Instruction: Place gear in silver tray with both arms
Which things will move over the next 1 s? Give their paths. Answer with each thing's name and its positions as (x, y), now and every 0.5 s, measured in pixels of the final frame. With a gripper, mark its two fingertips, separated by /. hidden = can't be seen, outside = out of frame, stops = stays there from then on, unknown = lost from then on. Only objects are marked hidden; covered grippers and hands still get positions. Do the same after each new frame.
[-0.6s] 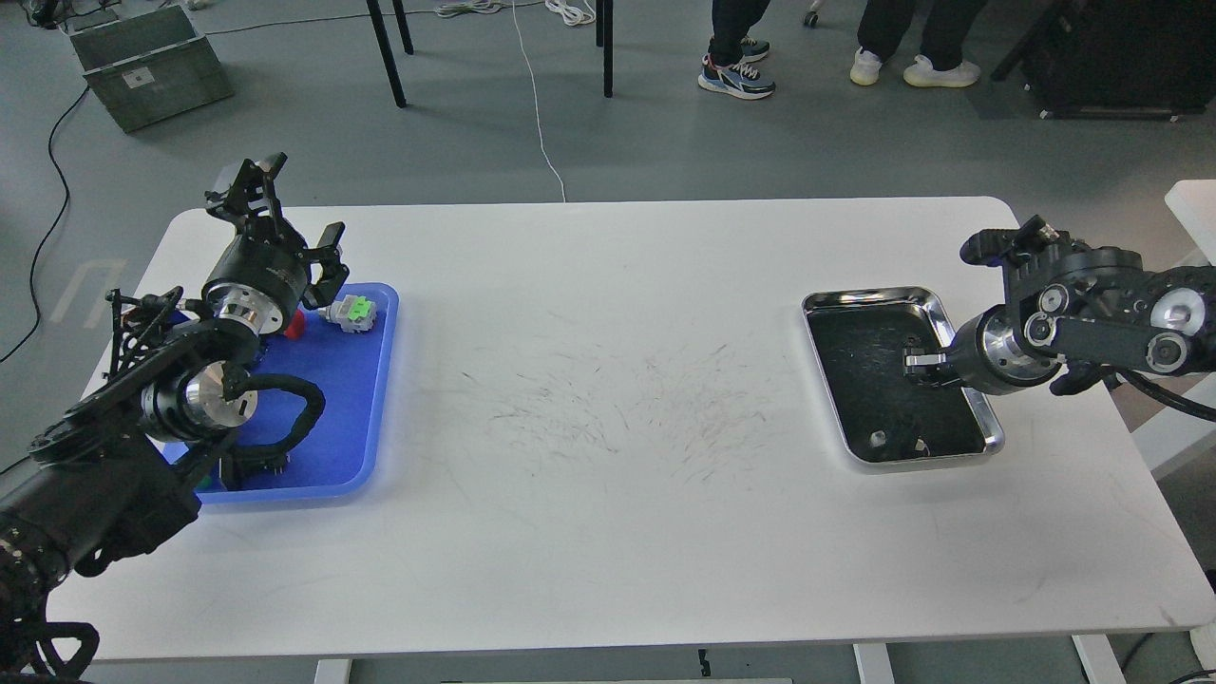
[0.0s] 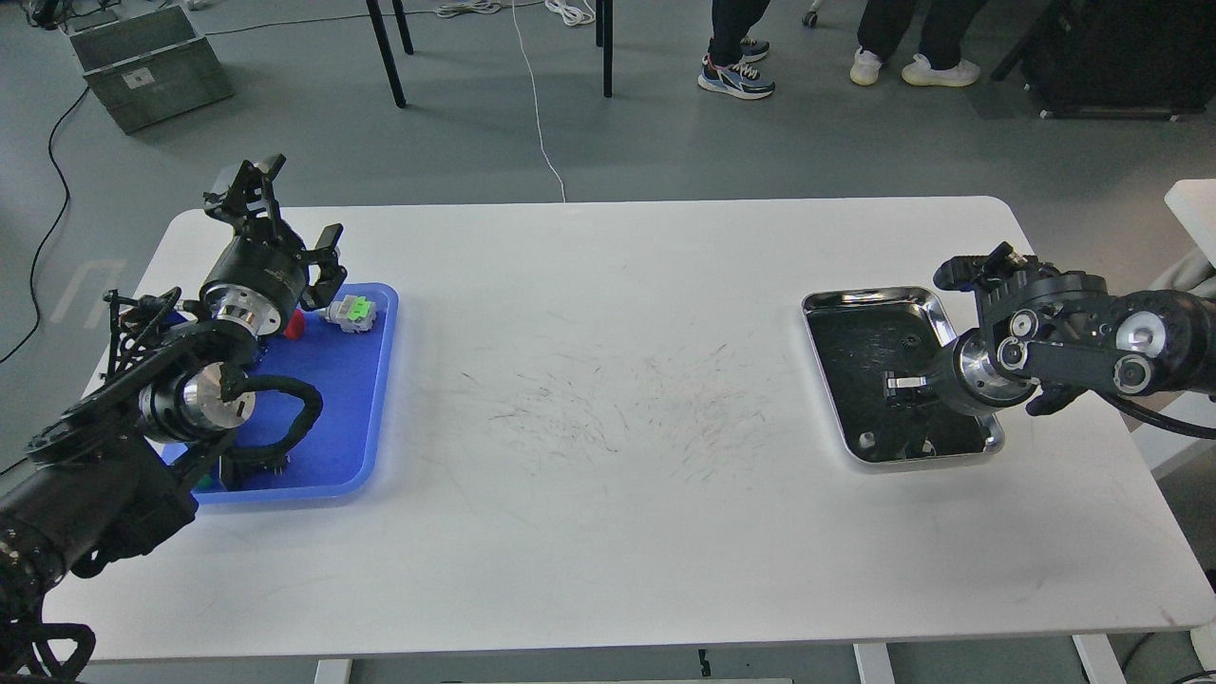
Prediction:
robot's left gripper: (281, 162)/(336, 223) (275, 154)/(331, 217) (246, 52)/(308, 125)
robot's right gripper: (895, 403)/(947, 404) (810, 266)/(874, 293) (941, 14)/(896, 104)

